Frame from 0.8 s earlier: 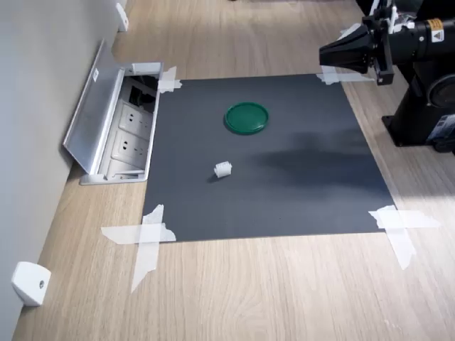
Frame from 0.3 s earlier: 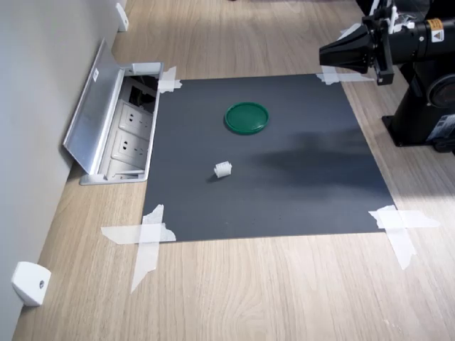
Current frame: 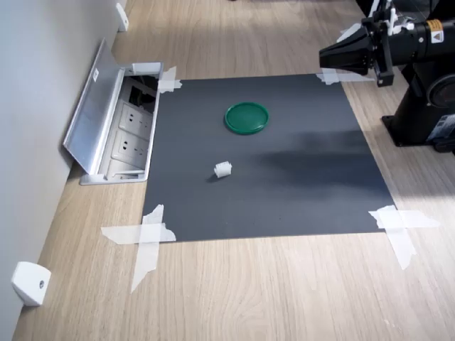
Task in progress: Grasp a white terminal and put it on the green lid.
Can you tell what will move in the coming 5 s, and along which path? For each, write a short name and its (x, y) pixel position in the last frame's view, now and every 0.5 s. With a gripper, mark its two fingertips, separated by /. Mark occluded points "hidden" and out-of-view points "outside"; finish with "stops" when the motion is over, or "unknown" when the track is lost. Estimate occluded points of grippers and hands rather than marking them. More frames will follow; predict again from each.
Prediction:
white terminal: (223, 169) (223, 169) (223, 169) (223, 169) (223, 169) (223, 169) (223, 169) (223, 169) (223, 169) (223, 169) (229, 158)
gripper: (322, 62)/(322, 62) (322, 62)/(322, 62) (330, 29)/(330, 29) (327, 37)/(327, 37) (282, 57)/(282, 57) (249, 75)/(248, 74) (248, 102)/(240, 83) (248, 161)/(235, 137) (234, 174)/(222, 149) (228, 174)/(220, 157) (227, 169)/(225, 165)

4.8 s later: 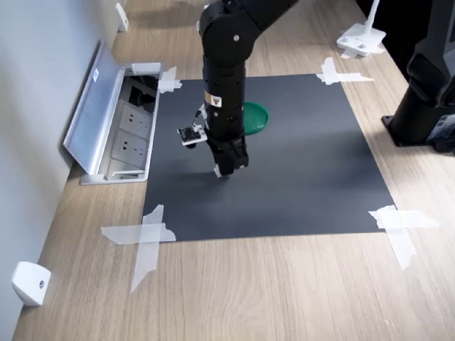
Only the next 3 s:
white terminal: (223, 169) (238, 141) (250, 118) (248, 115) stops
gripper: (226, 169)/(224, 165) (232, 145)/(230, 142) (252, 114)/(251, 111) (249, 114)/(248, 111) (251, 120)/(247, 106) (233, 91)/(233, 88) (255, 43)/(255, 43)

